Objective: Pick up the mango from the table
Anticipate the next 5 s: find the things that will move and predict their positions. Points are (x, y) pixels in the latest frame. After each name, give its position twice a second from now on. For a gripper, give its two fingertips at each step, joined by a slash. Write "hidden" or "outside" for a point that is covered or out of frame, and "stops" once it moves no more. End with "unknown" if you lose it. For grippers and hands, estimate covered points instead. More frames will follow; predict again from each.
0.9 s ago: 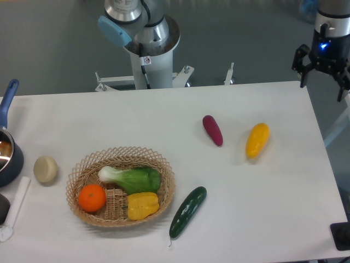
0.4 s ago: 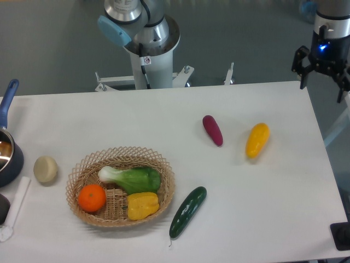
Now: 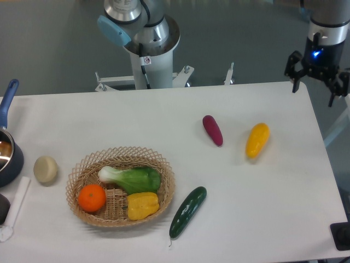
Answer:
yellow mango: (257, 140) (257, 140) (257, 140) (257, 140) (257, 140) (257, 140) (257, 140) (257, 140) (258, 141) (260, 142) (258, 150)
gripper: (331, 103)/(297, 91) (311, 115)/(276, 104) (293, 137)/(258, 132) (280, 149)/(250, 141) (272, 152)/(245, 139) (265, 151)/(240, 137) (266, 152)/(240, 139) (265, 154)/(240, 141) (264, 152)/(245, 142) (261, 151)/(251, 146) (269, 155)/(259, 150)

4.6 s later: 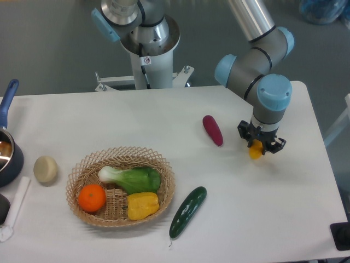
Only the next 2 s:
yellow mango: (260, 142) (258, 153) (255, 163) (254, 169) (254, 170)
gripper: (262, 151)/(252, 146) (269, 159)/(258, 155) (260, 177)/(246, 174) (266, 176)/(250, 175) (266, 177)/(249, 176)

